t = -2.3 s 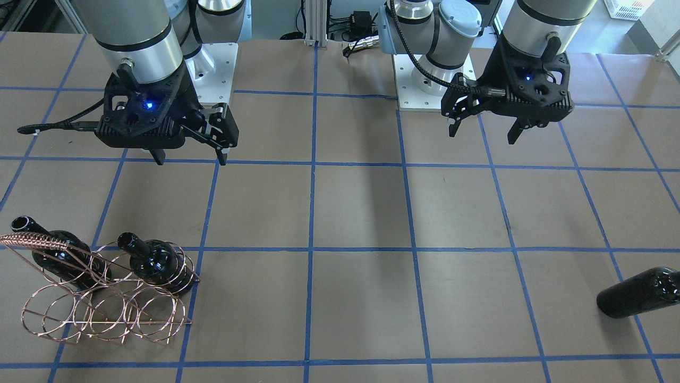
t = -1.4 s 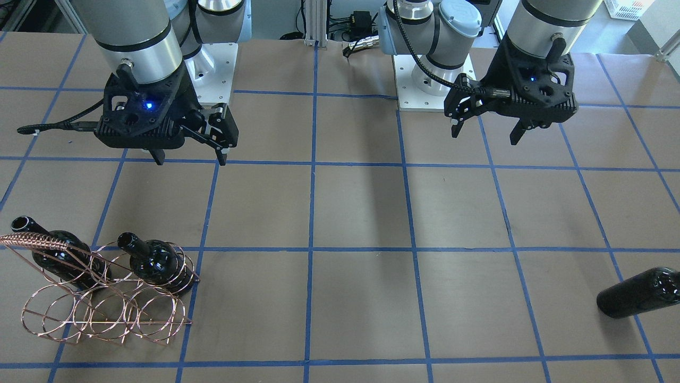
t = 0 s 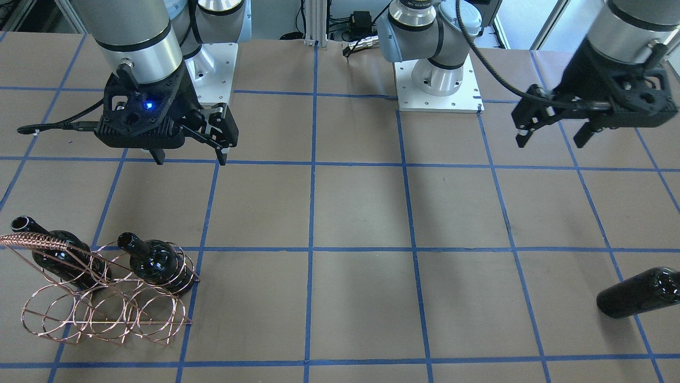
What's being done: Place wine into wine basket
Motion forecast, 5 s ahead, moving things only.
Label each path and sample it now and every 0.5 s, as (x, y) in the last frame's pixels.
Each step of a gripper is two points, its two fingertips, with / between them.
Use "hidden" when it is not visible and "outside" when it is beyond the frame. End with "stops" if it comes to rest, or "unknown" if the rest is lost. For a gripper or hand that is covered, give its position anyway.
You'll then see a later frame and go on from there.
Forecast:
dark wine bottle: (645, 292) (645, 292) (645, 292) (645, 292) (645, 292) (645, 292) (645, 292) (644, 291) (642, 289) (618, 276) (578, 261)
robot's left gripper: (574, 144)/(521, 145) (672, 169)/(619, 174) outside/(679, 226) outside outside outside/(675, 283) outside/(678, 282) outside outside outside (633, 250)/(617, 251)

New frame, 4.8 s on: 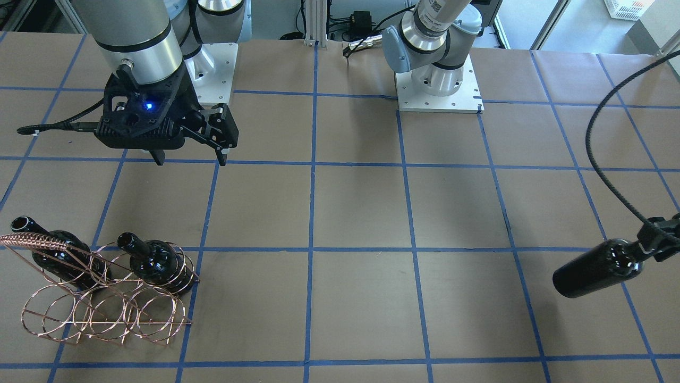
dark wine bottle: (602, 267) (532, 250) (462, 230) (400, 211) (383, 203) (366, 196) (364, 192) stops
robot's left gripper: (659, 256)/(643, 256) (582, 237)/(566, 238) (489, 215)/(473, 218) (420, 194)/(405, 196) (394, 185)/(380, 187) (384, 182)/(369, 184) (383, 181)/(368, 183) (391, 177)/(360, 181) (406, 177)/(361, 181) (489, 179)/(439, 183) (560, 178)/(507, 180)
robot's right gripper: (222, 163)/(165, 162) (223, 163)/(165, 162) (222, 163)/(165, 162) (223, 163)/(165, 162) (222, 163)/(165, 162) (223, 163)/(165, 162) (223, 163)/(165, 162) (223, 163)/(166, 162) (226, 163)/(169, 162) (239, 163)/(183, 163) (307, 165)/(254, 164)

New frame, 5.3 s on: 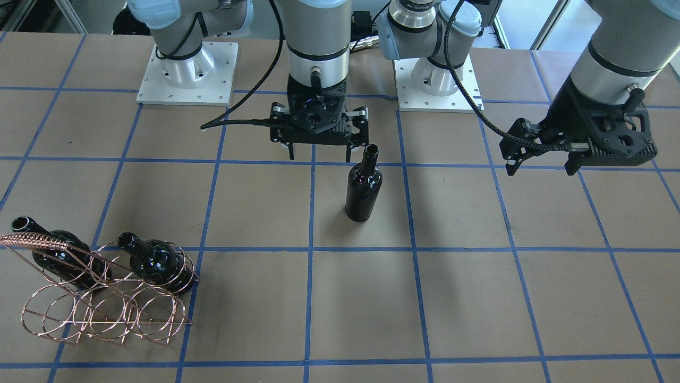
dark wine bottle: (363, 189) (363, 189) (363, 189) (363, 189) (363, 190) (361, 190) (307, 186) (184, 184) (102, 191) (97, 214) (92, 237)
robot's left gripper: (565, 171)/(511, 172) (557, 154)/(503, 154) (556, 152)/(502, 151) (554, 153)/(500, 152) (550, 152)/(497, 151) (543, 153)/(490, 150) stops
robot's right gripper: (345, 160)/(294, 157) (381, 153)/(335, 147) (384, 166)/(341, 160) (385, 168)/(348, 164) (377, 168)/(362, 166) (374, 167)/(359, 166) (313, 162)/(295, 161) (166, 151)/(145, 150) (67, 160)/(44, 158) (45, 199)/(21, 197) (62, 212)/(39, 211)

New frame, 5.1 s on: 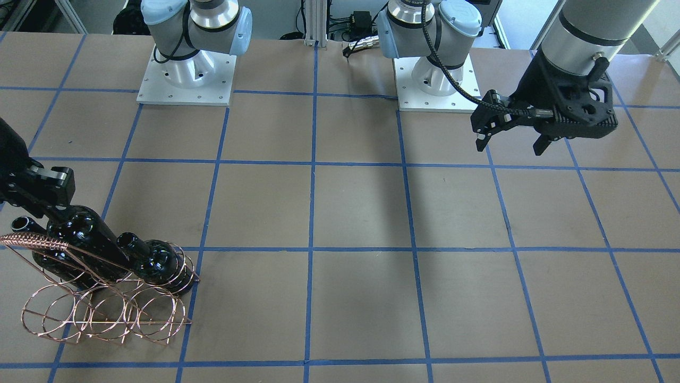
dark wine bottle: (91, 243) (98, 249) (104, 254) (108, 257) stops
robot's left gripper: (533, 151)/(481, 149) (515, 149)/(462, 144) stops
robot's right gripper: (64, 214)/(42, 213) (72, 222)/(50, 222) (87, 237)/(67, 237) (93, 241)/(63, 241) (93, 196)/(31, 196) (118, 126)/(53, 124) (185, 133)/(123, 130) (196, 157)/(132, 155) (201, 144)/(141, 141) (198, 140)/(139, 137) (197, 140)/(138, 137)

